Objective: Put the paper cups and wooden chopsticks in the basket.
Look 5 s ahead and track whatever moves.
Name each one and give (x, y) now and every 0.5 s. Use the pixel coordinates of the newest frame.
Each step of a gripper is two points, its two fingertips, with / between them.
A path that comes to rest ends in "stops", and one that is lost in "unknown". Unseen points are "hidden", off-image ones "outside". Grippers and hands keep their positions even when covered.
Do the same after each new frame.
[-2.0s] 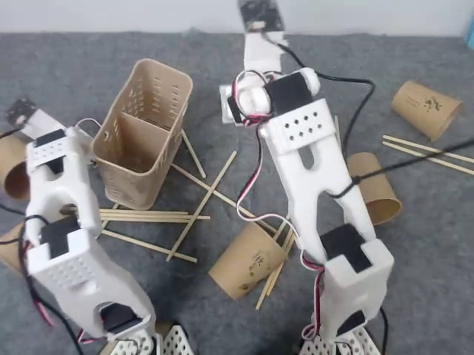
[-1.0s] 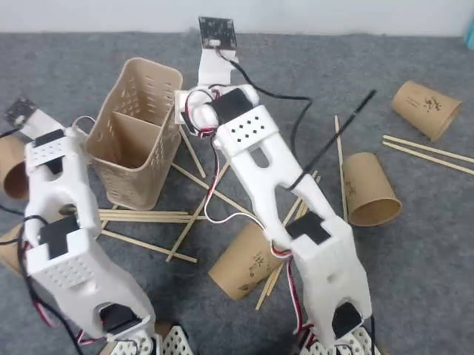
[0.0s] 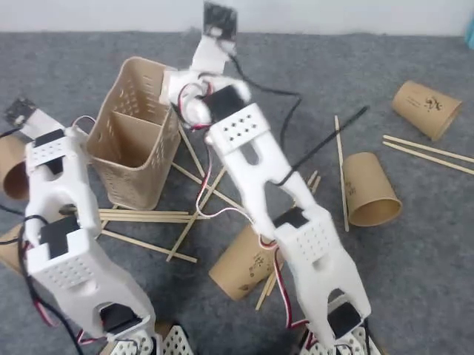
beige plastic basket: (136, 134) (152, 121) (225, 90) (272, 88) (282, 93) (281, 93) (279, 92) (277, 90) (270, 89) (258, 91) (251, 95)
right gripper: (178, 112)/(196, 117) (194, 100)/(206, 104) (267, 79)/(275, 85) (319, 79)/(325, 85) (331, 84)/(337, 91) (333, 87)/(341, 92) (340, 87)/(352, 92) (347, 87)/(362, 91) (341, 92)/(358, 95) (320, 102)/(336, 103) (314, 104)/(328, 104)

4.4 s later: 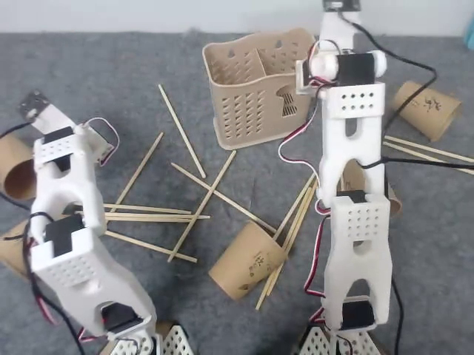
beige plastic basket: (259, 90) (252, 94) (245, 98) (238, 101) (237, 102) (230, 114) (226, 130) (240, 133) (252, 133) (259, 133) (254, 135)
wooden chopstick: (201, 206) (201, 206) (201, 206) (201, 206) (201, 207) (201, 209) (202, 221) (206, 230) (213, 239) (217, 244) (217, 244)
right gripper: (321, 102)/(337, 103) (315, 104)/(330, 104) (309, 105)/(323, 105) (301, 106)/(315, 106) (295, 109)/(308, 109) (286, 128)/(299, 127) (284, 148)/(297, 147) (295, 144)/(309, 143) (294, 134)/(308, 134) (280, 127)/(292, 128) (260, 135)/(270, 135)

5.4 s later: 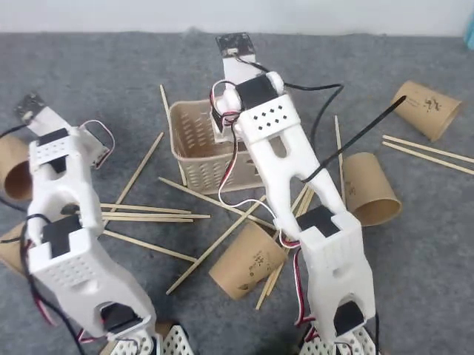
brown paper cup: (370, 189) (370, 189) (370, 189) (370, 189) (370, 189) (370, 189) (369, 190) (372, 201) (370, 178) (352, 101) (317, 75)
left gripper: (87, 178)/(78, 185) (87, 178)/(78, 185) (88, 179)/(79, 185) (93, 181)/(83, 187) (98, 185)/(88, 191) (103, 189)/(93, 194) stops
right gripper: (246, 146)/(256, 144) (252, 146)/(263, 143) (275, 154)/(287, 152) (362, 199)/(380, 199) (378, 214)/(401, 210) (377, 221)/(404, 212) (382, 218)/(400, 210) (390, 213)/(400, 211) (391, 181)/(398, 183) (377, 118)/(386, 120) (342, 95)/(352, 97)

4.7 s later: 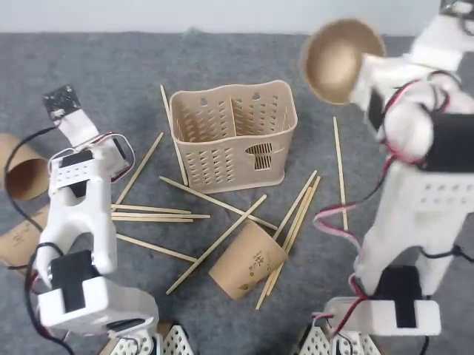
brown paper cup: (343, 62) (299, 84) (273, 99) (271, 101) (270, 99) (270, 99) (270, 99) (270, 99) (266, 97) (262, 94) (267, 97)
right gripper: (370, 88)/(379, 91) (324, 100)/(333, 102) (319, 111)/(332, 112) (374, 120)/(394, 123) (402, 132)/(424, 138) (340, 143)/(365, 149) (312, 135)/(337, 144) (294, 123)/(316, 132) (288, 108)/(303, 116) (288, 108)/(299, 113) (302, 113)/(318, 118)

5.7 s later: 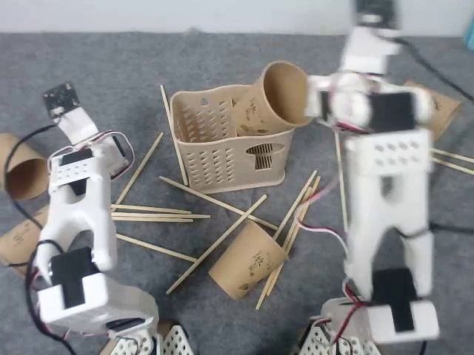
brown paper cup: (275, 101) (273, 98) (273, 98) (273, 98) (273, 98) (267, 93) (274, 91) (265, 111) (261, 119) stops
right gripper: (321, 121)/(345, 125) (409, 138)/(431, 148) (366, 144)/(388, 159) (324, 134)/(346, 148) (290, 120)/(310, 132) (291, 111)/(300, 115) (299, 112)/(309, 114) (311, 122)/(331, 126) (378, 128)/(400, 136) (424, 134)/(446, 143) (424, 136)/(449, 143)

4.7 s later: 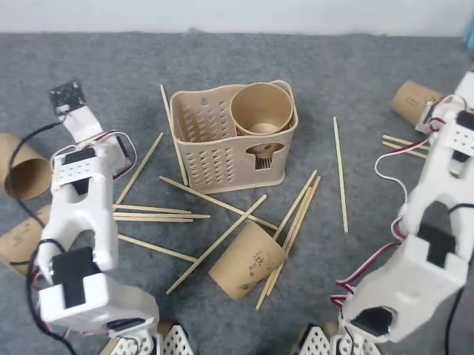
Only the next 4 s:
brown paper cup: (427, 110) (425, 108) (424, 106) (427, 105) (431, 122) (439, 152) (425, 151) (391, 123) (358, 95)
wooden chopstick: (437, 151) (437, 151) (437, 151) (437, 151) (442, 164) hidden hidden hidden hidden
wooden chopstick: (435, 160) (435, 160) (435, 160) (435, 160) (436, 170) (439, 196) (441, 210) stops
right gripper: (427, 138)/(450, 146) (423, 134)/(448, 141) (419, 131)/(445, 136) (414, 129)/(440, 132) (425, 145)/(441, 148) (430, 175)/(440, 179) (415, 177)/(424, 179) (390, 154)/(400, 153) (365, 131)/(376, 127)

